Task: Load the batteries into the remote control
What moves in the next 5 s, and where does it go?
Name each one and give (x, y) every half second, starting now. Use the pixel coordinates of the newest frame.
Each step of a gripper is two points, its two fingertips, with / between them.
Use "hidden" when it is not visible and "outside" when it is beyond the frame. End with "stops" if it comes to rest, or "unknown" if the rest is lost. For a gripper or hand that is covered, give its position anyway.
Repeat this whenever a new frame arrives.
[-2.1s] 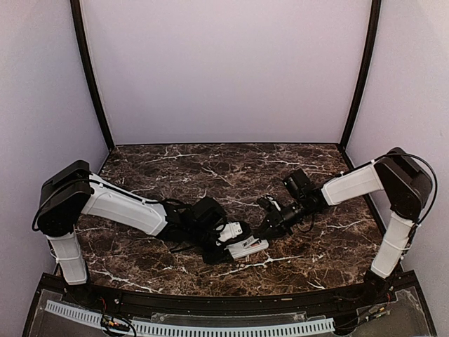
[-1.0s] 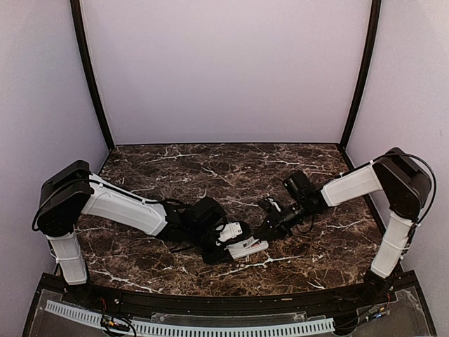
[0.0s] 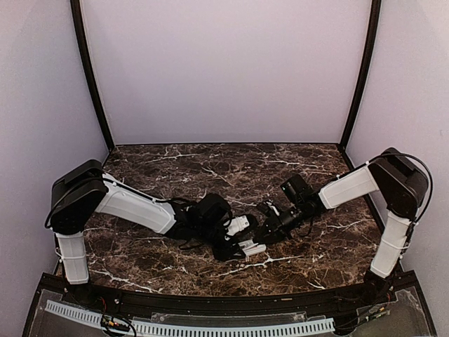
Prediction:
robot's left gripper: (240, 245)/(244, 256) (244, 242)/(249, 256) (251, 240)/(255, 250) (250, 241)/(252, 247) (250, 243)/(252, 249) stops

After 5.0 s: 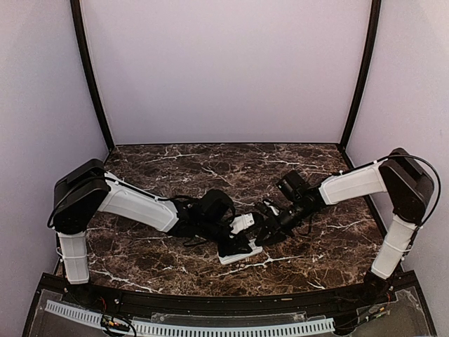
robot's left gripper: (248, 246)/(250, 251) (248, 245)/(249, 251) (247, 245)/(249, 252) (246, 243)/(249, 256) (244, 243)/(248, 258) (242, 239)/(246, 256) (231, 236)/(238, 260) (220, 245)/(226, 265) (235, 238)/(239, 251) (247, 246)/(247, 246) (246, 246)/(246, 247)

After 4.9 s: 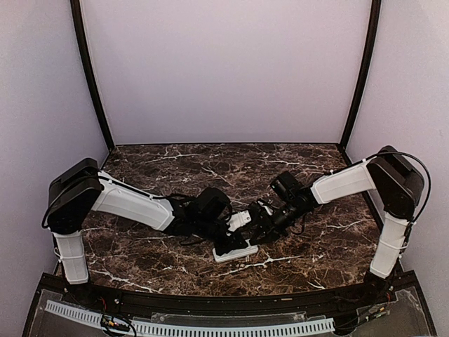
white remote control: (236, 251) (236, 251) (236, 251) (236, 251) (236, 251) (236, 252) (231, 242) (218, 197) (209, 164) (212, 164) (196, 205)
robot's left gripper: (246, 246)/(246, 247) (243, 248)/(243, 248) (241, 246)/(241, 248) (211, 182)/(229, 205) (160, 176)/(186, 188) (156, 182)/(182, 195) (152, 183)/(177, 195) (185, 181)/(196, 206) (212, 158)/(214, 182) (218, 168)/(220, 181) (193, 208)/(205, 209)
robot's right gripper: (251, 243)/(252, 243) (251, 242)/(252, 242) (251, 231)/(253, 232) (238, 202)/(251, 193) (215, 253)/(211, 224) (226, 268)/(220, 246) (223, 261)/(221, 248) (213, 167)/(213, 154) (206, 156)/(203, 143) (206, 157)/(205, 145) (221, 153)/(245, 141)

